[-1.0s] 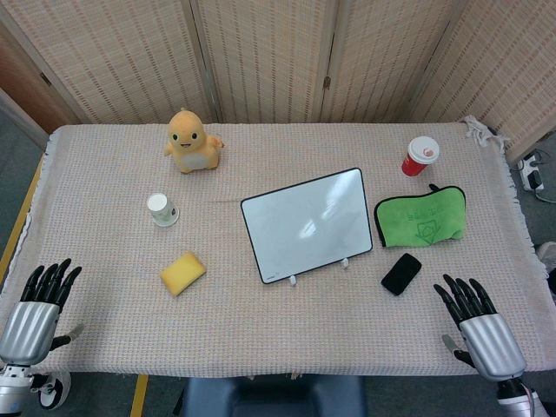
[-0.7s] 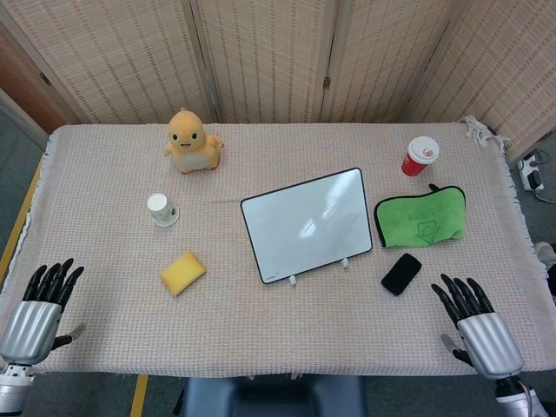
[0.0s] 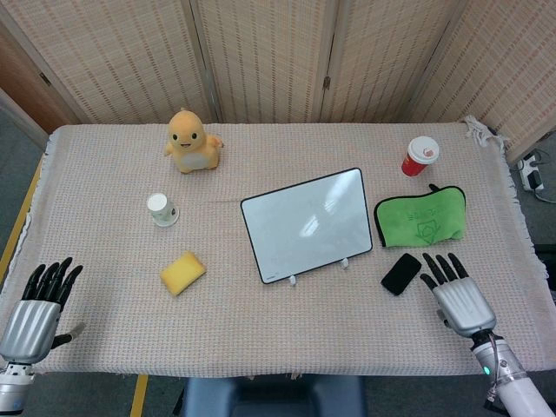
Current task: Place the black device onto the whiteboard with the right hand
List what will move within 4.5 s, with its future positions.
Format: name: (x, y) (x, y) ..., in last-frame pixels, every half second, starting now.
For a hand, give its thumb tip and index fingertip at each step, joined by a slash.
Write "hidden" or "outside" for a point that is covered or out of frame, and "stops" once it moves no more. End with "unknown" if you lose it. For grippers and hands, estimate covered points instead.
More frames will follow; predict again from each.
black rectangular device: (401, 274) (401, 274) (401, 274) (401, 269) (384, 252) (355, 227) (346, 214) stops
left robot hand: (71, 337)/(83, 266) (67, 340)/(76, 268) (65, 339)/(73, 267) (65, 339)/(74, 267) (67, 340)/(76, 267) (67, 344)/(77, 271) stops
right robot hand: (445, 321)/(421, 275) (425, 301)/(405, 260) (409, 290)/(394, 258) (406, 287)/(392, 254) (393, 276)/(380, 237) (363, 254)/(355, 214) (351, 241)/(345, 202) (351, 241)/(342, 195) (369, 259)/(359, 203) (422, 310)/(403, 249)

